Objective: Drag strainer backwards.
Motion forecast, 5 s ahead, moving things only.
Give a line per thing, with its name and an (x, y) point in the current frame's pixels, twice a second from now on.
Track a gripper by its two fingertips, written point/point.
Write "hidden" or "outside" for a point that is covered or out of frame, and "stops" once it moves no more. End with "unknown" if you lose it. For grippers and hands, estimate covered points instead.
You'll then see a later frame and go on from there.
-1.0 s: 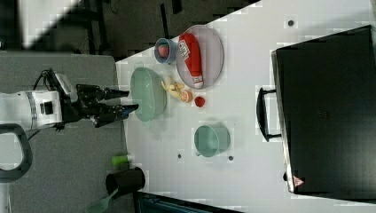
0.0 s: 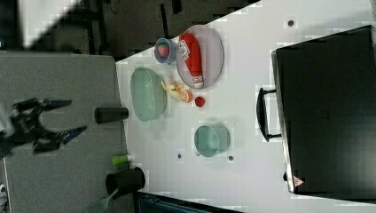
green oval strainer: (149, 95) (149, 95) (149, 95) (148, 97) (148, 98) (148, 99) (150, 107) (152, 117) (153, 127) (154, 137) (155, 146)
black robot gripper: (72, 102)/(87, 127) (113, 103)/(120, 126) (135, 99)/(138, 119) (144, 98)/(146, 118) (152, 99)/(154, 119) (154, 103)/(152, 122) (155, 111)/(153, 130) (157, 121)/(155, 140) (158, 130)/(157, 150) (159, 140)/(157, 160) (160, 150)/(158, 169)

